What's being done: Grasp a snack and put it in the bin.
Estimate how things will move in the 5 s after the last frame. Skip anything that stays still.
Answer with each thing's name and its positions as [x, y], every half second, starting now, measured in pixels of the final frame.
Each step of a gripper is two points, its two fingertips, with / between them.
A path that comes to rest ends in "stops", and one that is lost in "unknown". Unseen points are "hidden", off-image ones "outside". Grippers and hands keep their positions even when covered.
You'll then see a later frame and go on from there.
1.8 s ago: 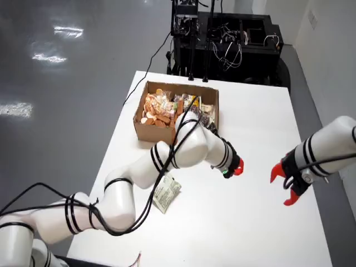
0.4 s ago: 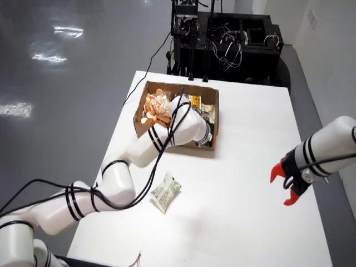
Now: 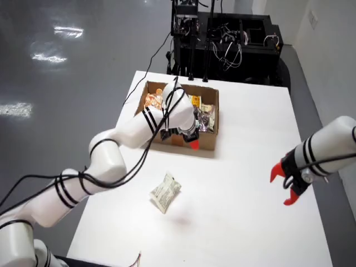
pale printed snack packet: [166, 193] [166, 193] [166, 193] [166, 193] [166, 193] [166, 193] [165, 192] [166, 188] [169, 173] [170, 148] [172, 120]
left gripper: [197, 149]/[190, 134] [167, 160]/[163, 143] [172, 182]/[167, 164] [174, 196]/[169, 178] [171, 198]/[167, 180] [171, 199]/[167, 183] [170, 199]/[167, 189] [169, 194]/[168, 190] [171, 178]/[170, 174] [173, 153]/[172, 149] [174, 125]/[173, 121]

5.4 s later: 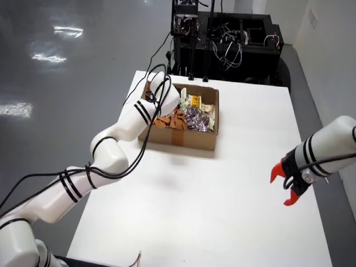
pale printed snack packet: [176, 100] [190, 110] [195, 128] [195, 128] [195, 128] hidden hidden [195, 128] [195, 128] [195, 128] hidden
left gripper: [176, 104]/[175, 100] [186, 106]/[185, 95] [185, 111]/[184, 93] [184, 109]/[184, 100] [198, 121]/[198, 115] [200, 136]/[201, 132] [199, 153]/[201, 149] [200, 174]/[204, 171] [205, 180]/[208, 177] [211, 182]/[215, 179] [223, 178]/[227, 174]

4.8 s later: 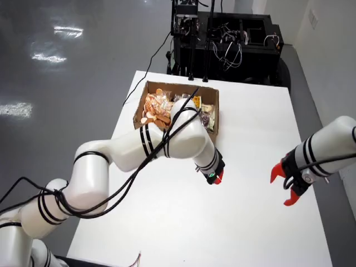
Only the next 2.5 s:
left gripper: [217, 184]/[221, 181] [232, 168]/[236, 164] [232, 164]/[236, 160] [234, 167]/[239, 163] stops

